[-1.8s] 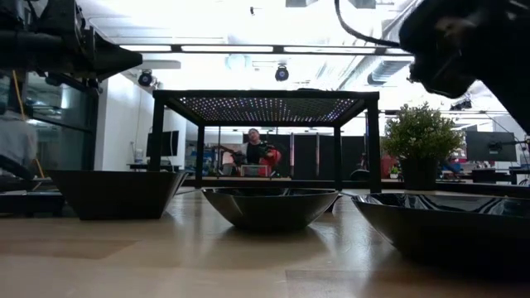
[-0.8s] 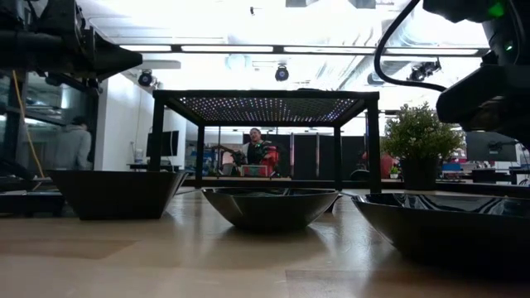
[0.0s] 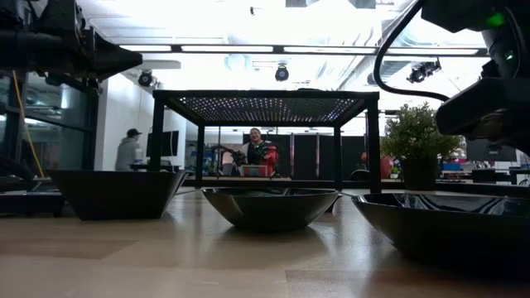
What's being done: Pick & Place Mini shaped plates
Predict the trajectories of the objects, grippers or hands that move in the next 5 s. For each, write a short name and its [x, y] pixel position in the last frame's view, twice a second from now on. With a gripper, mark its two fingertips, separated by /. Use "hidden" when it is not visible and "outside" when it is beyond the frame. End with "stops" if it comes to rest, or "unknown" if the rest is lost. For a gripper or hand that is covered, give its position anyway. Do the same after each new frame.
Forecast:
black teardrop-shaped mini plate: hidden hidden hidden [527, 132] [482, 89] [423, 68] [362, 53] [292, 43] [263, 69] [258, 80] [260, 87]
robot's right gripper: outside outside outside outside [479, 70]/[479, 70] [441, 51]/[441, 51] [393, 34]/[393, 34] [317, 39]/[317, 39] [281, 65]/[281, 65] [278, 74]/[278, 74] [281, 89]/[281, 89]

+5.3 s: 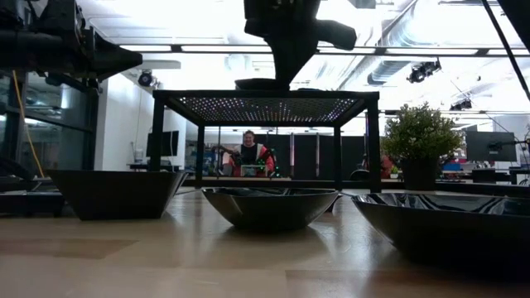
robot's right gripper: [284, 89]/[284, 89] [288, 91]/[281, 89] [290, 69]/[283, 68] [339, 30]/[334, 39] [438, 33]/[430, 47] outside outside outside outside outside outside

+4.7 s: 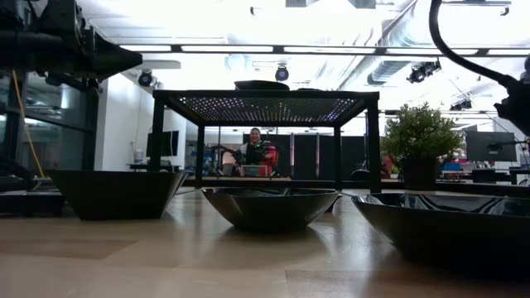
black rectangular mini plate: hidden hidden hidden hidden hidden [500, 100] [450, 75] [383, 42] [386, 45] [385, 48] [371, 55]
robot's left gripper: [142, 59]/[142, 57] [142, 59]/[142, 57] [142, 59]/[142, 57] [142, 59]/[142, 57] [142, 59]/[142, 57] [142, 59]/[142, 57] [142, 59]/[142, 57] [142, 59]/[142, 57] [142, 57]/[142, 55] [142, 58]/[142, 56] [146, 50]/[142, 34]
robot's right gripper: outside outside outside outside outside outside [442, 78]/[443, 79] [388, 53]/[389, 54] [392, 55]/[392, 56] [390, 56]/[391, 56] [383, 60]/[384, 60]

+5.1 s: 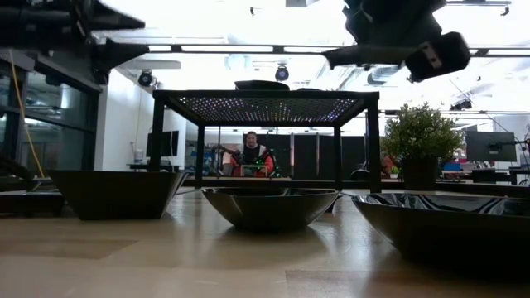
black rectangular mini plate: [368, 56] [346, 71] [333, 80] [333, 84] [341, 91] [322, 90] [314, 55] [305, 27] [301, 18] [301, 18] [295, 16]
robot's left gripper: [151, 47]/[146, 24] [187, 35]/[182, 15] [222, 49]/[233, 22] [224, 61]/[238, 29] [255, 64]/[278, 27] [271, 68]/[296, 34] [271, 40]/[295, 11] [279, 30]/[301, 3] [293, 29]/[316, 1] [300, 20]/[307, 11] [302, 18]/[305, 14]
robot's right gripper: [375, 63]/[375, 63] [350, 74]/[351, 75] [341, 82]/[342, 82] [342, 84]/[342, 85] [348, 90]/[348, 91] [330, 88]/[330, 89] [325, 57]/[326, 57] [311, 31]/[311, 31] [307, 19]/[307, 20] stops

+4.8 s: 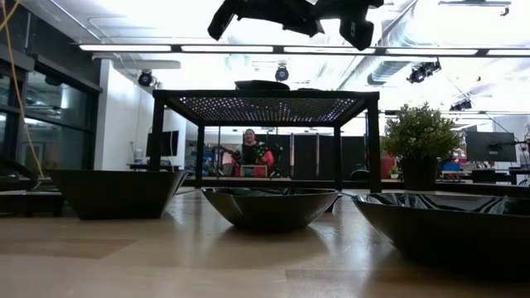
black rectangular mini plate: [301, 17] [287, 14] [274, 11] [261, 8] [224, 39] [213, 65] hidden hidden hidden hidden hidden
robot's left gripper: [301, 18]/[304, 15] [303, 16]/[306, 12] [304, 12]/[307, 7] [259, 15]/[262, 11] [219, 49]/[222, 46] [217, 75]/[219, 72] [210, 93]/[212, 90] [209, 100]/[215, 91] [208, 108]/[216, 97] [210, 111]/[218, 100] [206, 108]/[214, 98]
robot's right gripper: [308, 18]/[308, 19] [310, 6]/[310, 18] outside/[340, 8] [356, 7]/[356, 22] [358, 11]/[358, 25] [357, 12]/[357, 26] [357, 13]/[357, 26] [357, 13]/[357, 26] [359, 15]/[360, 29] stops

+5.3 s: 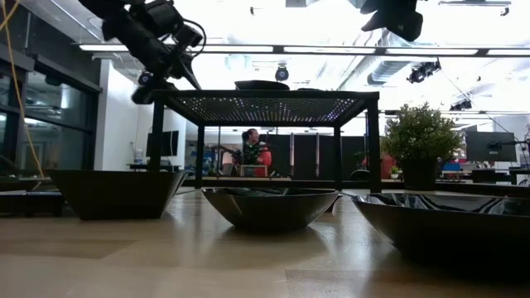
robot's left gripper: [194, 102]/[202, 92] [173, 83]/[181, 71] [144, 67]/[148, 50] [75, 89]/[75, 80] [76, 108]/[78, 98] [89, 99]/[90, 85] [88, 93]/[83, 78] [81, 75]/[74, 61] [78, 60]/[70, 44] stops
robot's right gripper: [360, 17]/[361, 30] [360, 16]/[362, 30] [369, 18]/[371, 33] [375, 19]/[380, 35] [395, 22]/[396, 43] [464, 43]/[472, 69] [486, 82]/[505, 119] [491, 130]/[518, 162] [471, 177]/[490, 201] [456, 182]/[472, 207] [447, 191]/[462, 216]

